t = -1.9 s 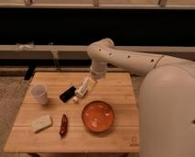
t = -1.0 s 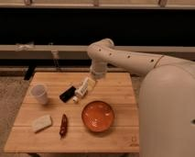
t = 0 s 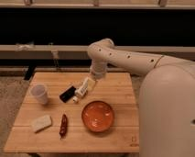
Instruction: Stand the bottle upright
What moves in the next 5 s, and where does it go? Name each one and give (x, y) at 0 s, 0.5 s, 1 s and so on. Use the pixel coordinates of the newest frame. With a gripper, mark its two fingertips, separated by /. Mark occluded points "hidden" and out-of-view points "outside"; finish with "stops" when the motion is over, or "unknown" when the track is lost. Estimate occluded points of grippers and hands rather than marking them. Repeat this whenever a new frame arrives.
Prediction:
robot's right gripper: (89, 92)/(101, 79) (89, 92)/(101, 79) (89, 92)/(101, 79) (80, 88)/(89, 72) (72, 88)/(74, 69) (75, 88)/(73, 71) (77, 91)/(75, 74) (79, 95)/(75, 78) (79, 98)/(75, 81) (78, 101)/(72, 84) (78, 102)/(71, 86)

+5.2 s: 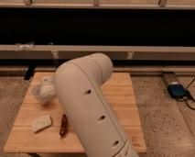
white bottle: hidden hidden hidden hidden hidden hidden hidden (90, 75) (89, 77) (89, 79) (88, 80)
robot's right gripper: (78, 102)/(71, 87) (79, 102)/(73, 86) (81, 99)/(76, 83) (82, 96)/(78, 84) (80, 88)/(80, 86) (83, 83)/(83, 81) (85, 76)/(85, 75) (87, 73)/(88, 72) (87, 76)/(88, 76) stops

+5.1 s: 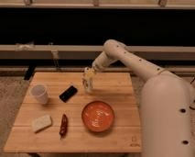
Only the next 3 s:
robot's right gripper: (88, 77)/(88, 77) (87, 78)/(88, 77) (84, 82)/(91, 75) (83, 83)/(92, 74) (84, 83)/(93, 74) (87, 82)/(96, 73) (91, 81)/(101, 71)

